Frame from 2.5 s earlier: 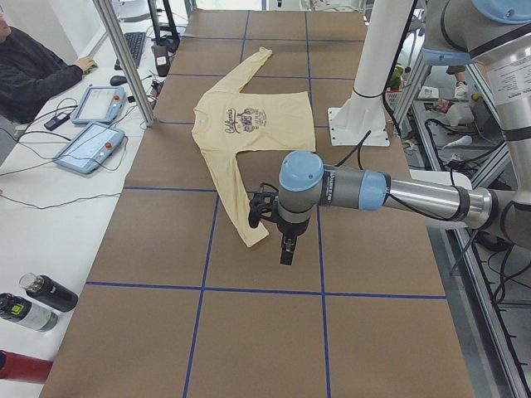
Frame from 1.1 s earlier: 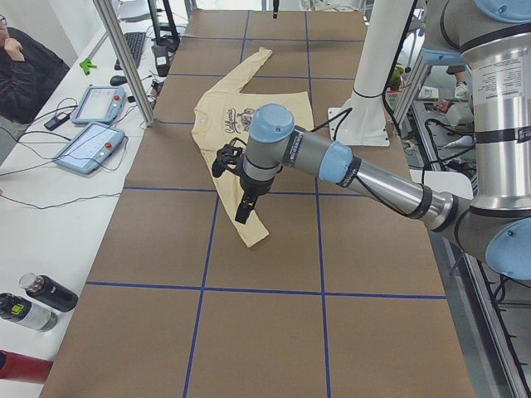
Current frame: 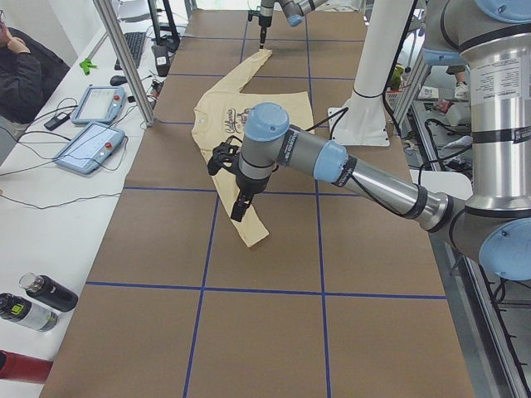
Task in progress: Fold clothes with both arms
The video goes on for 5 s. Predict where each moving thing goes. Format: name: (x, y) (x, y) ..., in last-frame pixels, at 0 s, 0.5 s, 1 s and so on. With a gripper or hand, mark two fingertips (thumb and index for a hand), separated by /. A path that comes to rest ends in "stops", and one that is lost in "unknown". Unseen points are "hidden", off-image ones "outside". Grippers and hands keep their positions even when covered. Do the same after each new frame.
human hand (seated bystander) on the right: (9, 39)/(6, 30) (9, 38)/(6, 29) (9, 38)/(7, 29) (8, 36)/(12, 30) (6, 36)/(11, 30) (2, 36)/(6, 28) (2, 36)/(6, 29) (6, 54)/(10, 51) (12, 80)/(16, 81) (16, 106)/(21, 111) (18, 124)/(22, 128)
robot's left gripper: (238, 220)/(250, 195) (238, 220)/(251, 196) (239, 221)/(251, 196) (239, 221)/(251, 196) (239, 221)/(251, 196) (239, 221)/(251, 196) (239, 222)/(252, 197) (239, 224)/(252, 199) (239, 224)/(252, 199) (235, 216)/(249, 193) (241, 194)/(258, 173)
robot's right gripper: (262, 49)/(262, 43) (263, 52)/(263, 46) (263, 52)/(263, 50) (261, 49)/(261, 49) (248, 46)/(248, 46) (228, 54)/(228, 54) (216, 67)/(216, 67) (209, 101)/(209, 101) (204, 115)/(211, 111) (202, 110)/(217, 103) (224, 85)/(235, 76)

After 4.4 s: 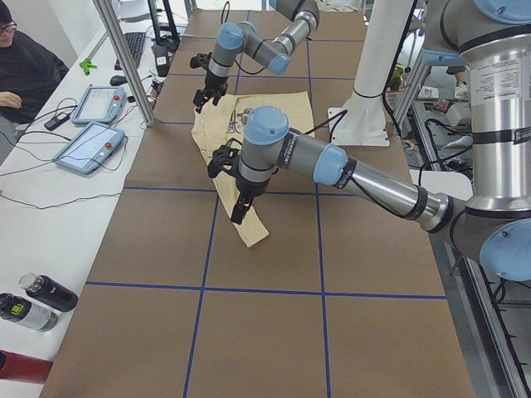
human hand (seated bystander) on the right: (16, 98)/(21, 103) (17, 128)/(22, 132) (20, 102)/(22, 103) (23, 71)/(21, 68) (26, 46)/(21, 39) outside outside outside outside outside outside
robot's left gripper: (238, 222)/(251, 197) (236, 198)/(253, 176) (247, 198)/(263, 178) (251, 210)/(265, 191) (258, 222)/(269, 204) (263, 231)/(272, 214) (262, 235)/(271, 220) (261, 237)/(269, 224) (262, 238)/(270, 227) (262, 239)/(270, 228) (264, 237)/(268, 231)
robot's right gripper: (200, 113)/(215, 106) (219, 94)/(230, 85) (237, 61)/(243, 52) (250, 38)/(250, 30) (259, 26)/(258, 19) stops

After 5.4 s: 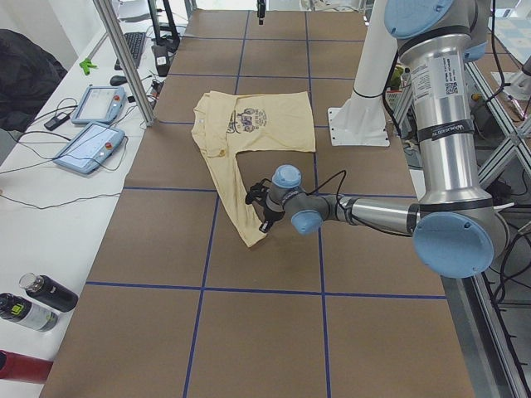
pale yellow long-sleeve shirt: (243, 142) (243, 139) (244, 133) (246, 126) stops
robot's left gripper: (266, 230)/(266, 230) (263, 205)/(263, 205) (245, 143)/(245, 143) (230, 97)/(230, 97) (230, 77)/(230, 77) (235, 77)/(235, 76) (240, 75)/(241, 64) (247, 86)/(249, 71) (273, 116)/(277, 100) (291, 142)/(295, 125) (303, 150)/(304, 134)
robot's right gripper: (261, 25)/(259, 18) (261, 25)/(259, 18) (261, 25)/(259, 18) (261, 25)/(259, 18) (261, 25)/(259, 18) (261, 25)/(259, 18) (260, 26)/(258, 19) (260, 41)/(261, 35) (274, 65)/(276, 59) (290, 81)/(293, 75) (293, 84)/(295, 77)

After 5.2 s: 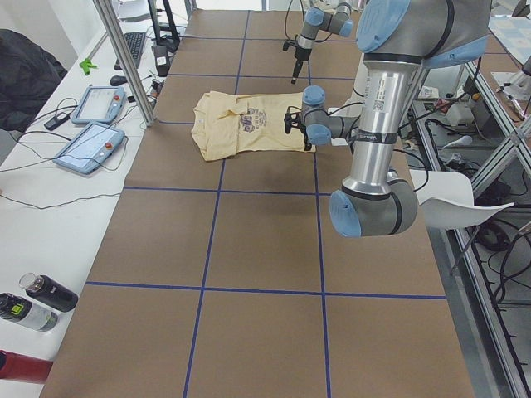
robot's left gripper: (306, 151)/(306, 138) (311, 155)/(310, 145) (315, 154)/(315, 146) (316, 152)/(316, 145) (316, 153)/(316, 145) (316, 152)/(316, 146) (315, 148)/(315, 148) (314, 142)/(314, 142) (315, 138)/(315, 138) (316, 135)/(316, 135) (317, 133)/(317, 133)
robot's right gripper: (293, 84)/(295, 77) (293, 84)/(295, 77) (293, 84)/(295, 77) (293, 84)/(295, 77) (293, 84)/(295, 77) (293, 84)/(295, 77) (293, 84)/(295, 77) (293, 84)/(295, 78) (293, 88)/(296, 81) (294, 91)/(296, 86) (301, 95)/(303, 91)

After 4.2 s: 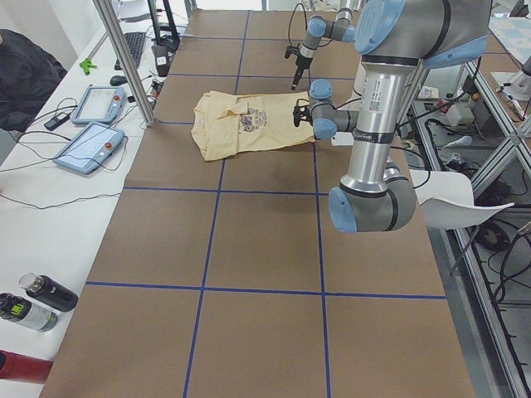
pale yellow long-sleeve shirt: (249, 123) (249, 122) (249, 122) (249, 122) (249, 122) (249, 122) (250, 121) (259, 121) (268, 120) (268, 122) (259, 126)
robot's left gripper: (316, 137)/(316, 137) (317, 134)/(317, 134) (317, 132)/(317, 132) (317, 132)/(317, 132) (317, 132)/(317, 132) (318, 129)/(318, 129) (318, 128)/(318, 128) (326, 115)/(326, 115) (336, 93)/(336, 92) (296, 108)/(296, 108) (262, 115)/(262, 115)
robot's right gripper: (293, 90)/(296, 83) (297, 93)/(299, 89) (303, 96)/(305, 91) (304, 96)/(306, 91) (304, 96)/(305, 91) (304, 95)/(305, 92) (304, 93)/(304, 93) (307, 71)/(307, 71) (315, 53)/(315, 53) (298, 66)/(298, 66) (274, 64)/(274, 64)

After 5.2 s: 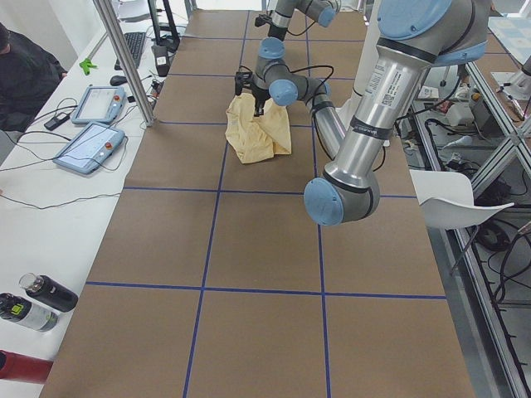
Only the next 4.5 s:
pale yellow long-sleeve shirt: (258, 126) (256, 127) (255, 127) (253, 128) (253, 128) (253, 128) (253, 128) (253, 128) (251, 128) (247, 130)
robot's left gripper: (256, 116)/(256, 116) (235, 132)/(235, 132) (226, 148)/(226, 148) (231, 147)/(232, 139) (263, 148)/(267, 131) (284, 151)/(286, 135) (284, 155)/(285, 144) (284, 156)/(285, 147) (282, 151)/(282, 151) (274, 153)/(274, 152)
robot's right gripper: (266, 67)/(267, 67) (246, 75)/(246, 75) (236, 80)/(236, 79) (231, 82)/(233, 81) (230, 84)/(236, 78) (230, 83)/(237, 76) (230, 84)/(238, 76) (231, 84)/(238, 77) (231, 85)/(239, 78) (234, 88)/(241, 80)

